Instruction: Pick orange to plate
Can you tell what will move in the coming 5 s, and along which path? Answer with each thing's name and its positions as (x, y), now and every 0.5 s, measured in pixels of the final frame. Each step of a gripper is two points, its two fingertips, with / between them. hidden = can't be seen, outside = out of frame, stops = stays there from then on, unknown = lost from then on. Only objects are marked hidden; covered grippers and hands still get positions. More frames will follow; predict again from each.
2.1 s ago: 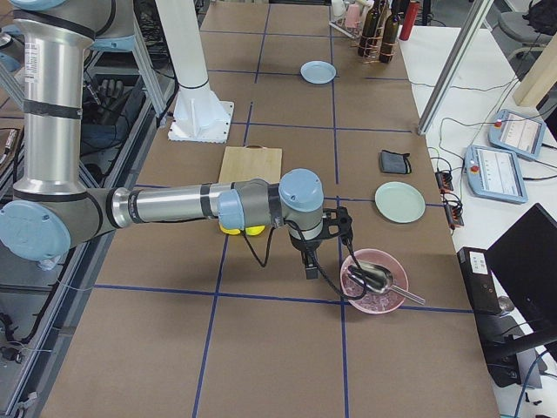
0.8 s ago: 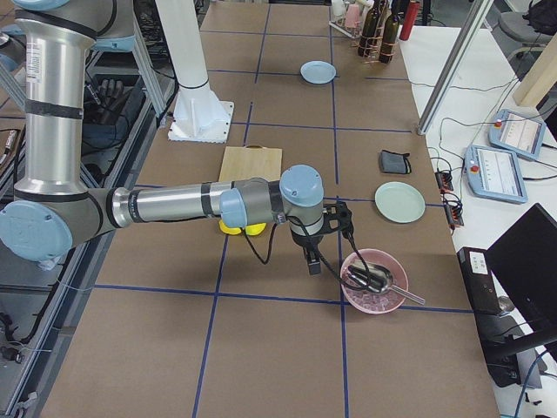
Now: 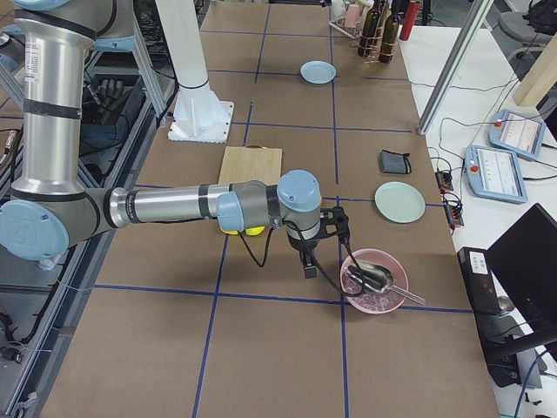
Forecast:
light blue plate: (318, 72) (318, 72) (318, 72) (318, 72) (318, 72) (324, 78) (327, 90) (316, 114) (313, 118) (310, 122) (309, 124)
robot's left gripper: (325, 4)/(321, 11) (321, 42)/(321, 45) (318, 62)/(319, 65) (316, 65)/(317, 68) (315, 67)/(316, 69) (318, 68)/(318, 68) (326, 83)/(326, 83) (314, 106)/(314, 106) (309, 113)/(309, 113) (313, 100)/(312, 105) (336, 43)/(330, 51)
robot's right gripper: (304, 243)/(310, 272) (304, 243)/(309, 273) (304, 244)/(309, 273) (303, 244)/(309, 274) (303, 245)/(308, 275) (302, 246)/(307, 275) (303, 244)/(308, 274) (304, 241)/(310, 270) (304, 239)/(311, 268) (306, 234)/(316, 262) (308, 230)/(318, 257)

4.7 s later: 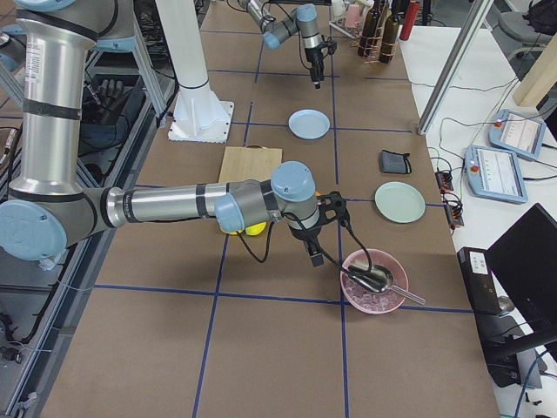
orange fruit: (312, 200) (312, 200) (312, 200) (312, 200) (312, 200) (312, 200) (312, 198) (312, 196) (313, 165) (312, 137) (309, 132)
robot's left gripper: (320, 84)/(317, 90) (338, 26)/(334, 34) (326, 2)/(323, 10) outside/(308, 1) outside/(304, 1) stops
robot's right gripper: (307, 233)/(317, 260) (310, 226)/(321, 252) (321, 204)/(332, 228) (327, 187)/(336, 209) (321, 183)/(327, 202) (317, 187)/(322, 205) (313, 190)/(319, 208) (312, 194)/(317, 209) (316, 161)/(319, 174) (316, 119)/(316, 131) (314, 115)/(313, 125)

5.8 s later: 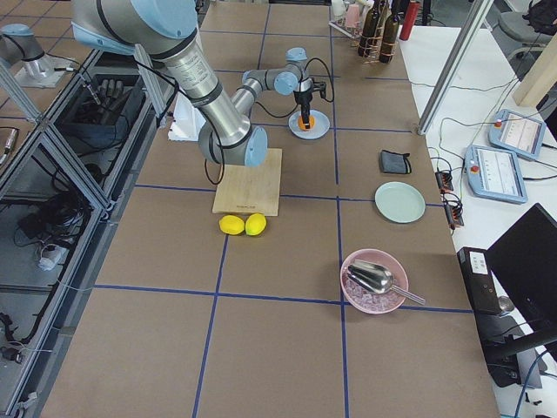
robot's right gripper: (308, 119)/(308, 129) (309, 115)/(309, 127) (324, 108)/(325, 122) (348, 137)/(357, 154) (353, 201)/(369, 224) (314, 265)/(323, 295) (295, 287)/(298, 319) (282, 292)/(284, 325) (282, 288)/(285, 321) stops

